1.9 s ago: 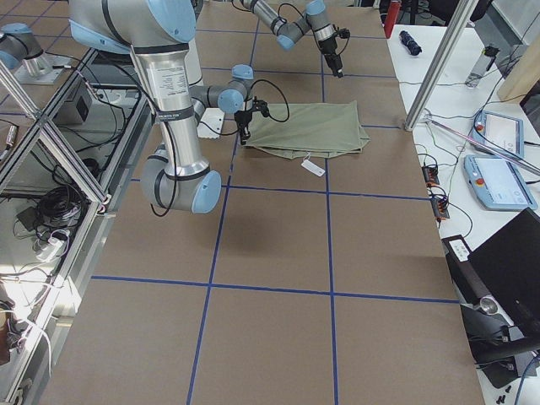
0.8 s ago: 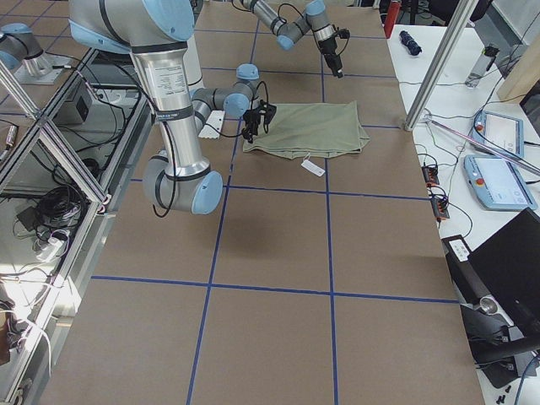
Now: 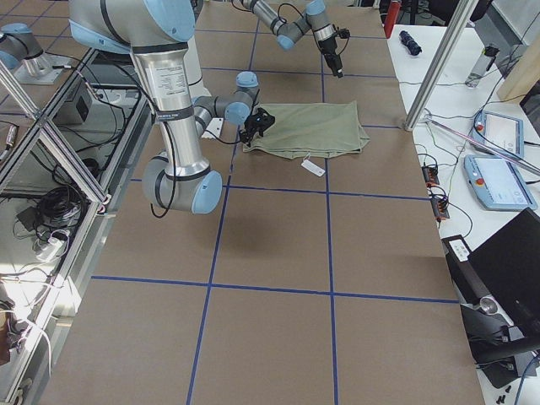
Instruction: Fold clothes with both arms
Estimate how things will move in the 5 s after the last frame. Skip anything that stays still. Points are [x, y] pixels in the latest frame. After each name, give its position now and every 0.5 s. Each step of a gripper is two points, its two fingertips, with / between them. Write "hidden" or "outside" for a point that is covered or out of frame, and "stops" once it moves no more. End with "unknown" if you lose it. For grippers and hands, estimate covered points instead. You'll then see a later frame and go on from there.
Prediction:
olive green shirt: [307, 129] [307, 129] [307, 129] [309, 129] [310, 129] [310, 129] [310, 129] [310, 129] [310, 129] [310, 129] [292, 126]
robot's left gripper: [337, 77]/[341, 78] [337, 76]/[341, 78] [337, 76]/[341, 78] [337, 76]/[341, 77] [334, 74]/[339, 75] [301, 81]/[307, 81] [269, 95]/[275, 98] [257, 101]/[263, 104] [250, 105]/[255, 108] [255, 101]/[255, 101] [237, 85]/[237, 85]
robot's right gripper: [261, 137]/[249, 146] [261, 138]/[250, 148] [260, 143]/[253, 148] [263, 145]/[261, 146] [265, 138]/[264, 139] [263, 137]/[262, 138] [262, 136]/[261, 137] [262, 136]/[261, 137] [262, 135]/[261, 136] [262, 134]/[261, 135] [244, 125]/[243, 126]

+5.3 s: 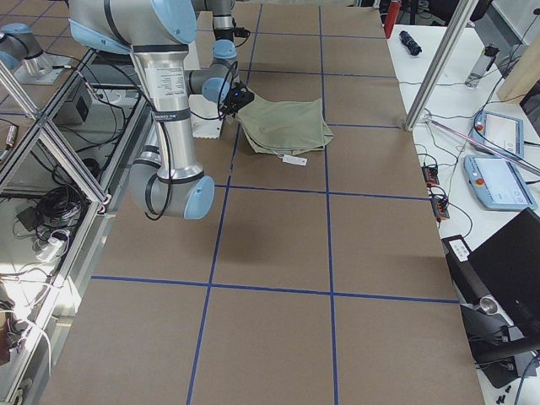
olive green shirt: [282, 124] [288, 126] [293, 126] [297, 126] [300, 126] [302, 126] stops
robot's left gripper: [229, 77]/[229, 77] [265, 72]/[265, 72] [299, 75]/[300, 75] [321, 84]/[321, 84] [341, 80]/[345, 82] [338, 76]/[341, 77] [339, 63]/[341, 65] [340, 61]/[342, 62] [340, 60]/[342, 62] [339, 59]/[341, 61] [334, 47]/[334, 49]
robot's right gripper: [236, 117]/[235, 118] [264, 111]/[263, 112] [292, 118]/[291, 119] [310, 130]/[309, 131] [346, 130]/[339, 142] [340, 130]/[333, 146] [308, 129]/[306, 134] [303, 132]/[303, 132] [324, 140]/[324, 140] [345, 147]/[345, 147] [353, 165]/[353, 165]

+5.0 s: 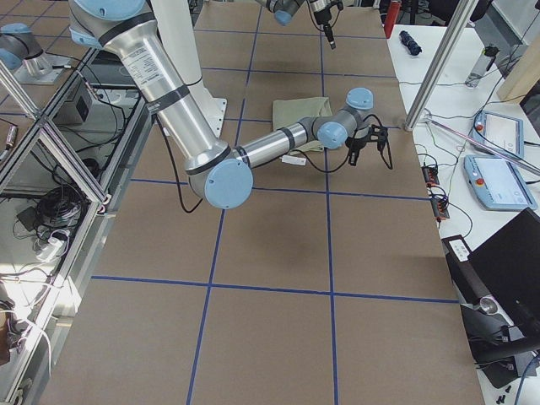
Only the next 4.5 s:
robot's left gripper: [334, 48]/[335, 50] [329, 22]/[327, 25] outside outside outside outside outside stops
robot's right gripper: [353, 163]/[353, 163] [353, 208]/[353, 208] [323, 246]/[323, 254] [312, 235]/[313, 261] [310, 230]/[311, 257] [310, 228]/[310, 256] [310, 229]/[310, 257] [309, 231]/[309, 258] [308, 231]/[308, 259] [304, 234]/[304, 262]

